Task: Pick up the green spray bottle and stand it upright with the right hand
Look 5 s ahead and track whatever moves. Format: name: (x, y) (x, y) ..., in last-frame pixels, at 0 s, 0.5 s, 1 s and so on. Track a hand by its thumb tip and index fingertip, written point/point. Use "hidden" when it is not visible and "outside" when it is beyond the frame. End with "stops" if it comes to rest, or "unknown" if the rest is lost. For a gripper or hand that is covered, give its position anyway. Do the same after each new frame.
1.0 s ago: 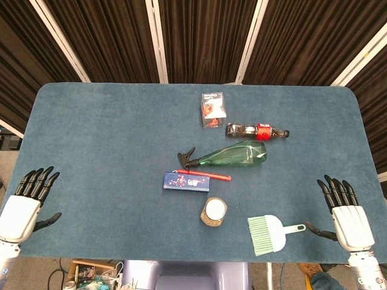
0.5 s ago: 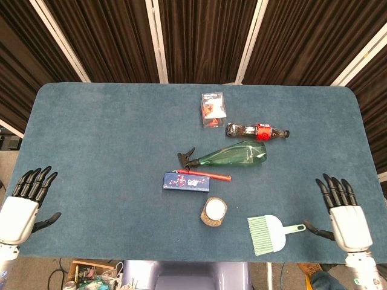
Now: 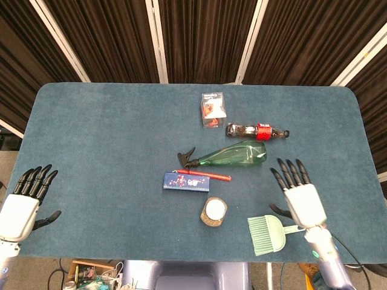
green spray bottle: (230, 155) (230, 155) (230, 155) (230, 155) (234, 155) (232, 150) (228, 146) (237, 145) (255, 145) (259, 149) (259, 153)
left robot hand: (61, 211)/(58, 170) (57, 206)/(53, 164) (53, 204)/(48, 162) (50, 201)/(44, 159) (49, 199)/(42, 157) (50, 200)/(43, 158) (54, 205)/(49, 163) (60, 208)/(57, 166) (63, 207)/(61, 165) (66, 207)/(65, 164) (67, 207)/(65, 164)
right robot hand: (270, 204)/(270, 168) (238, 190)/(232, 160) (220, 181)/(211, 156) (210, 174)/(204, 153) (214, 167)/(208, 150) (216, 162)/(209, 144) (216, 159)/(215, 137) (228, 154)/(240, 128) (249, 154)/(268, 128) (253, 158)/(272, 135) (253, 160)/(272, 140)

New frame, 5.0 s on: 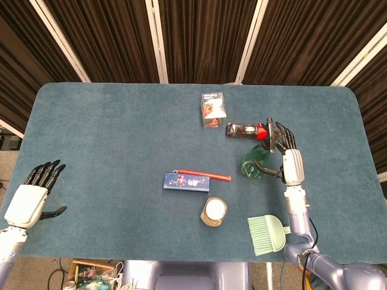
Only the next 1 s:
right robot hand: (253, 160)/(272, 140) (261, 156)/(275, 132) (265, 161)/(283, 127)

